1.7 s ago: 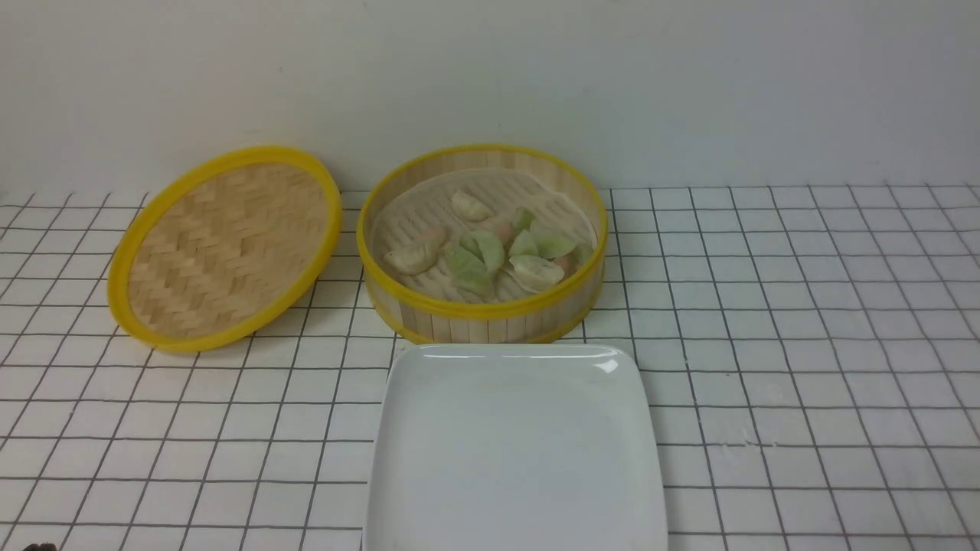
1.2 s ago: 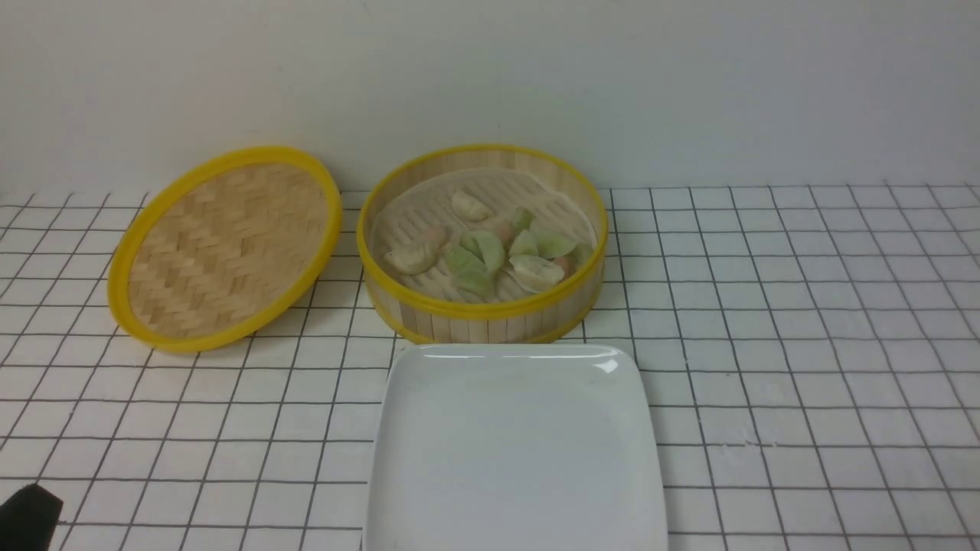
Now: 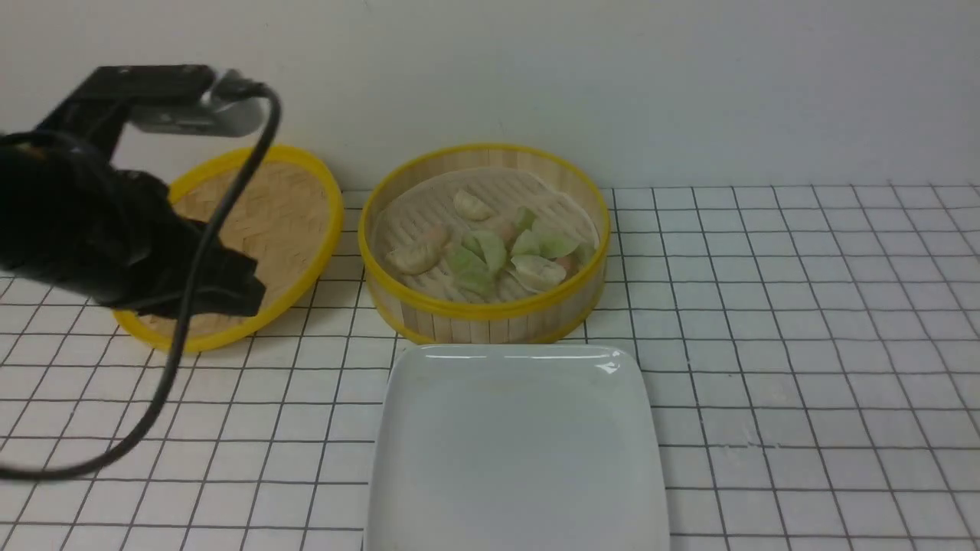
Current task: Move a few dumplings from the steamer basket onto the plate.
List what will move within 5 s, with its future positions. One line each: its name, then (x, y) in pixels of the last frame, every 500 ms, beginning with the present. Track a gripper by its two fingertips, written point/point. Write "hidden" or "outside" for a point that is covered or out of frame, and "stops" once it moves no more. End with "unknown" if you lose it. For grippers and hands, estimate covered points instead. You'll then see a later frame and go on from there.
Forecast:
white dumpling: (410, 257) (410, 257) hidden hidden (351, 155) (431, 337) (500, 491) (498, 465) stops
green dumpling: (525, 246) (525, 246) (525, 246) (523, 246) (521, 246) hidden hidden (521, 246) (519, 247) (529, 266) (559, 311)
robot's left gripper: (258, 301)/(258, 301) (372, 202)/(382, 207) (392, 232)/(428, 254) (405, 255)/(417, 263) (375, 138)/(392, 147) (462, 338)/(478, 346) (457, 357)/(503, 384) (336, 243)/(336, 243) (219, 255)/(219, 255) (199, 248)/(199, 248) (196, 247)/(196, 247)
robot's right gripper: outside outside outside outside outside outside (884, 277)/(884, 277) (637, 165)/(647, 162) (504, 224)/(537, 208) (507, 245)/(517, 240) (516, 109)/(528, 105)

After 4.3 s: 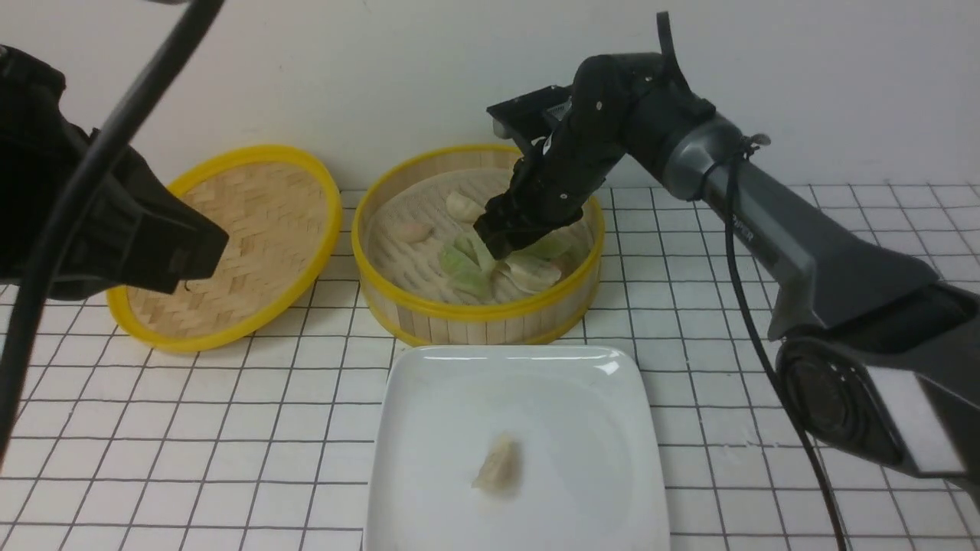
green dumpling: (518, 248) (547, 293) (576, 338) (562, 454) (553, 508) stops
robot's left gripper: (208, 251)/(208, 251) (196, 247)/(196, 247) (197, 248)/(197, 248) (211, 342)/(211, 342) (210, 344)/(210, 344) (250, 270)/(250, 270) (234, 211)/(234, 211) (24, 338)/(24, 338) (61, 415)/(61, 415) (37, 529)/(37, 529) outside
robot's right gripper: (495, 251)/(523, 237) (514, 210)/(525, 205) (560, 173)/(573, 169) (524, 395)/(548, 385) (598, 219)/(623, 208) outside outside outside stops

